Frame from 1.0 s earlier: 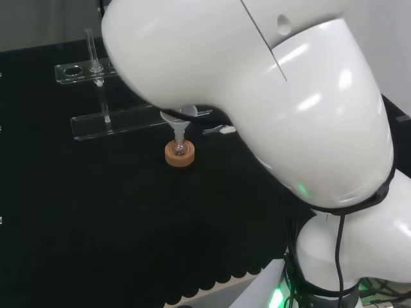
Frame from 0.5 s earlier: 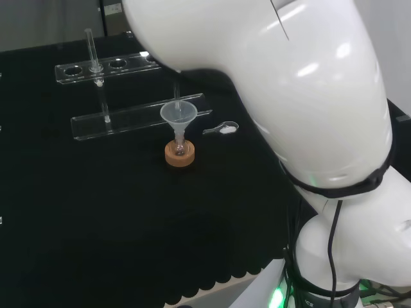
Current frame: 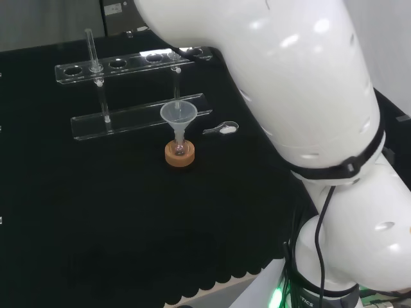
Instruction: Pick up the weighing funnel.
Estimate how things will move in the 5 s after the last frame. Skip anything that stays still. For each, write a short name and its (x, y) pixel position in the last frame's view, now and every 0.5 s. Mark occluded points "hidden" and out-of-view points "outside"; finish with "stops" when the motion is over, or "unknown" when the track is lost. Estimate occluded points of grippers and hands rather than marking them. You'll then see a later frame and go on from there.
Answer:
robot's hand: (243, 58) (245, 79) (239, 97) (236, 106) (237, 113) (232, 117) (230, 118) (228, 120) (226, 122) stops

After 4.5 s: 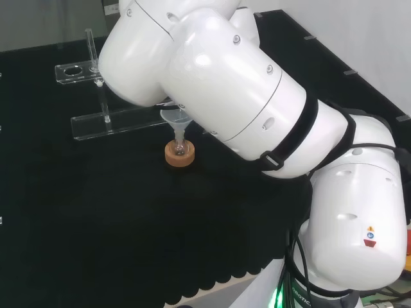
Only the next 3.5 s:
robot's hand: (227, 124) (227, 125) (227, 125) (228, 126) (228, 127) (228, 127) (229, 126) (234, 119)

